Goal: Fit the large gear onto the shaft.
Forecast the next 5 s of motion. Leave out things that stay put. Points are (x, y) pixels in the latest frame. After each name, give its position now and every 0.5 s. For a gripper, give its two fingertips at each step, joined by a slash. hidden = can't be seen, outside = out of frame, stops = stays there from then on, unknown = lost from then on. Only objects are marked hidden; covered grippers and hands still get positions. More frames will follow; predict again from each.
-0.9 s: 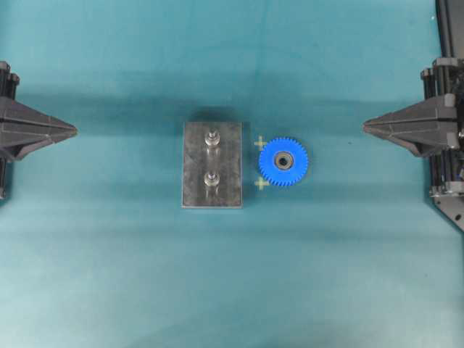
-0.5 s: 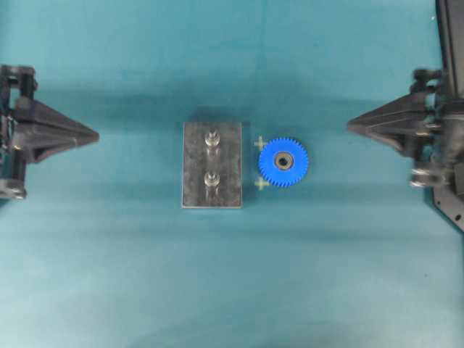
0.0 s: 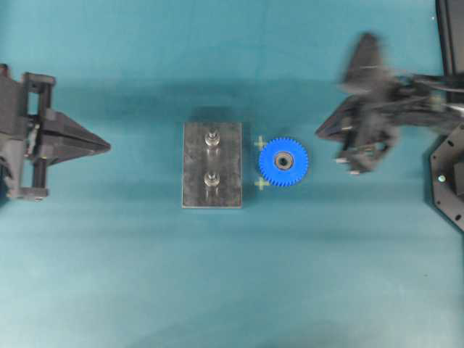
large blue gear: (283, 162) (283, 162) (283, 162) (283, 162) (283, 161) (279, 158) (237, 139) (215, 131) (213, 130) stops
robot's left gripper: (115, 148)/(114, 150) (120, 149)/(119, 151) (125, 152)/(125, 154) (128, 154)/(128, 155) (137, 154)/(137, 156) (142, 154)/(142, 156) (153, 156)/(153, 158) (155, 159)/(155, 160) (155, 165)/(155, 167) (151, 170)/(151, 172) (145, 172)/(145, 173)
robot's right gripper: (318, 135)/(319, 135) (290, 150)/(296, 133) (281, 163)/(291, 130) (280, 164)/(289, 131) (284, 166)/(293, 135) (282, 158)/(288, 139) (244, 134)/(251, 113) (209, 127)/(216, 106) (212, 126)/(218, 105) (211, 126)/(218, 105) (205, 128)/(215, 96)

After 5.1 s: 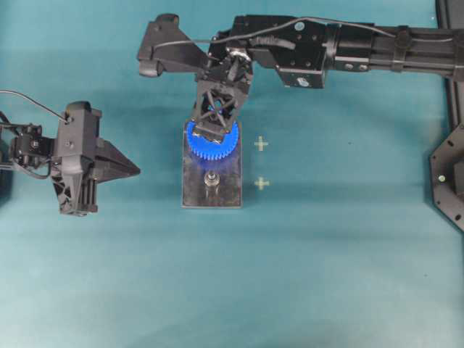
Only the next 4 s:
robot's left gripper: (144, 172)/(144, 174) (143, 172)/(143, 174) (143, 172)/(143, 174) (144, 172)/(144, 174) (143, 172)/(143, 174) (139, 164)/(139, 165) (100, 147)/(100, 149) (79, 150)/(79, 152) (64, 150)/(64, 151)
robot's right gripper: (203, 126)/(213, 94) (204, 143)/(212, 110) (198, 144)/(206, 112) (194, 145)/(202, 113) (193, 147)/(200, 115) (206, 130)/(213, 93) (256, 134)/(261, 95) (289, 154)/(292, 116) (333, 175)/(334, 138)

